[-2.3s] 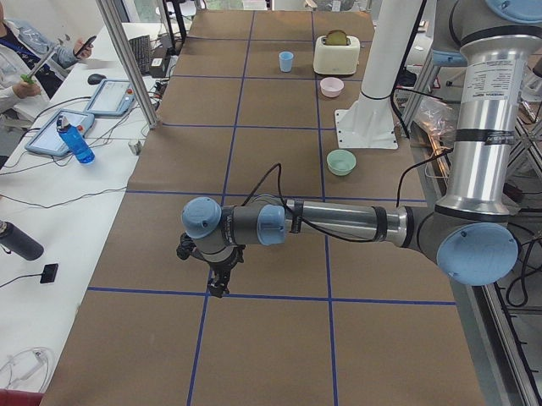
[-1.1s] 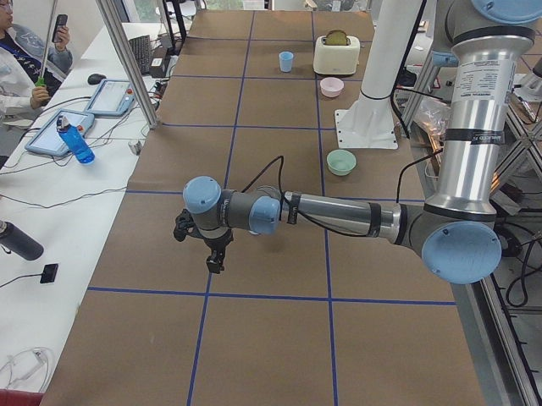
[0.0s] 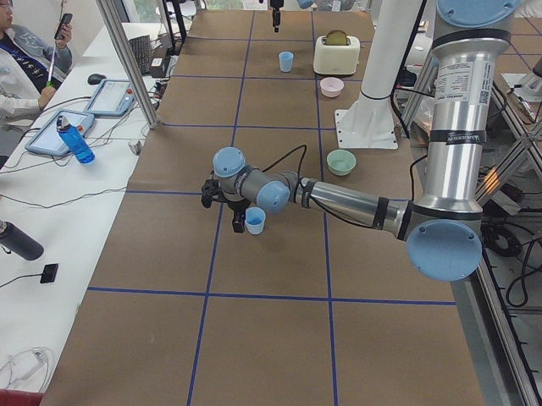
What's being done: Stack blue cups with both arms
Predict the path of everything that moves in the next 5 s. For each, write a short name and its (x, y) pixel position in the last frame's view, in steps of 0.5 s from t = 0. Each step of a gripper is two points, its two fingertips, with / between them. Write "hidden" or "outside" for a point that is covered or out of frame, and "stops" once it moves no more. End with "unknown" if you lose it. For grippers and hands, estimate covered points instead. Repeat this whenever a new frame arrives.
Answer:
light blue cup: (255, 221) (255, 221) (255, 221) (254, 216) (253, 207) (249, 181) (250, 151) (252, 133) (255, 120) stops
robot's left gripper: (244, 229)/(248, 206) (249, 230)/(253, 209) (253, 233)/(255, 218) (255, 231)/(257, 222) (255, 218)/(255, 217) (247, 190)/(247, 189) (251, 157)/(251, 157) (255, 137)/(255, 136) (257, 126)/(256, 125) (257, 122)/(257, 122) (259, 121)/(258, 121)
robot's right gripper: (277, 32)/(275, 27) (277, 36)/(275, 30) (277, 36)/(275, 31) (277, 36)/(275, 31) (277, 37)/(275, 32) (280, 43)/(277, 36) (283, 47)/(279, 41) (285, 52)/(281, 46) (287, 55)/(283, 50) (284, 55)/(284, 54) (282, 55)/(282, 55)

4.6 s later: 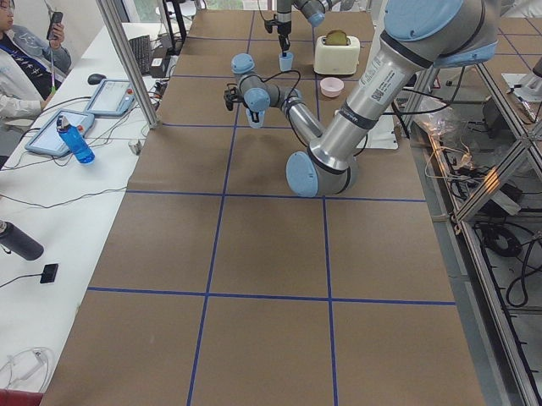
light blue cup: (286, 62) (279, 60) (271, 58) (266, 58) (262, 58) (258, 59) (261, 75) (260, 86) (257, 97) (258, 102) (260, 105)
robot's left gripper: (257, 122)/(257, 121) (259, 121)/(259, 121) (260, 121)/(260, 120) (260, 122)/(260, 121) (260, 124)/(259, 117) (254, 125)/(254, 116) (242, 138)/(243, 126) (232, 166)/(238, 149) (231, 178)/(238, 159) stops
robot's right gripper: (284, 55)/(284, 54) (282, 55)/(282, 55) (270, 51)/(270, 51) (264, 49)/(263, 49) (258, 48)/(258, 48) (258, 53)/(258, 53) (261, 68)/(261, 68) (258, 81)/(258, 80) (255, 91)/(255, 91) (259, 97)/(259, 97) (260, 98)/(260, 98)

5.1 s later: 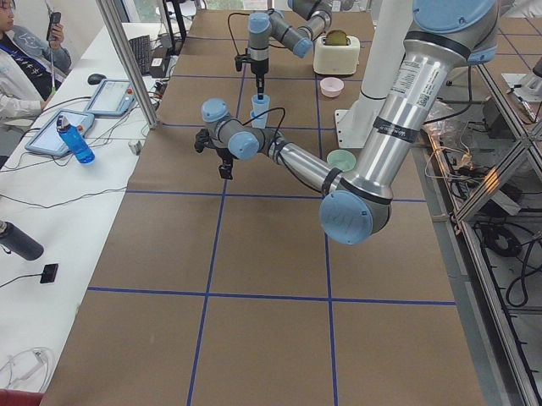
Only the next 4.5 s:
light blue cup: (261, 106) (259, 107) (258, 112) (257, 117) stops
robot's left gripper: (231, 178)/(237, 160) (231, 179)/(237, 160) (231, 179)/(237, 160) (231, 178)/(238, 160) (228, 179)/(234, 160) (216, 187)/(225, 168) (203, 212)/(216, 191) (200, 241)/(215, 216) (212, 259)/(225, 232) (226, 272)/(236, 244)
robot's right gripper: (260, 99)/(260, 98) (258, 100)/(258, 100) (256, 99)/(256, 99) (256, 101)/(256, 96) (252, 94)/(252, 85) (238, 68)/(240, 60) (231, 45)/(234, 36) (235, 21)/(238, 13) (251, 7)/outside (261, 4)/outside

